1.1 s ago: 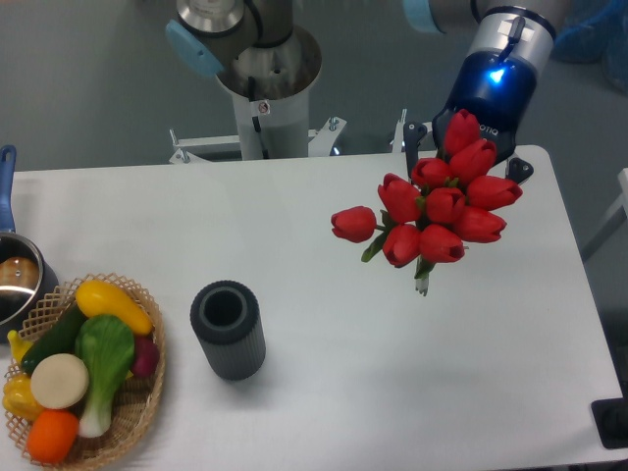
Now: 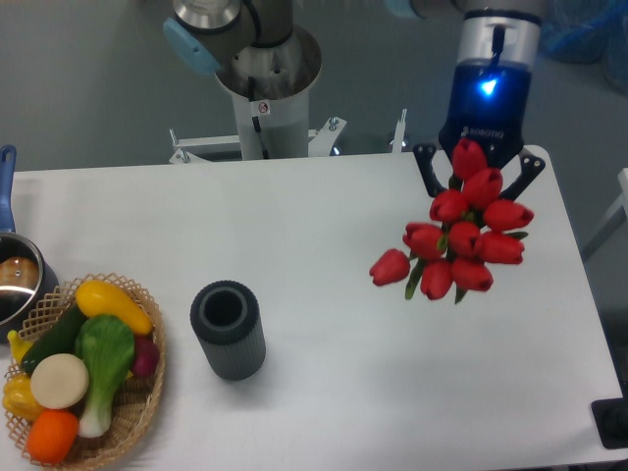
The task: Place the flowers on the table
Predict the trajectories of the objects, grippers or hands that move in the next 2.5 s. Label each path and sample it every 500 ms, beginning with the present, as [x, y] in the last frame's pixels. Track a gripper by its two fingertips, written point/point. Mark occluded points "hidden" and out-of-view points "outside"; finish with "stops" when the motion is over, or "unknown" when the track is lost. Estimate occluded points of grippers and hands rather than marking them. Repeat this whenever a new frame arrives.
red tulip bouquet: [461, 232] [428, 273] [402, 304] [395, 321] [393, 334] [391, 347]
gripper: [477, 240]/[452, 236] [450, 274]/[430, 271] [423, 295]/[407, 289] [399, 322]/[384, 314] [416, 335]/[370, 312] [441, 336]/[388, 318]

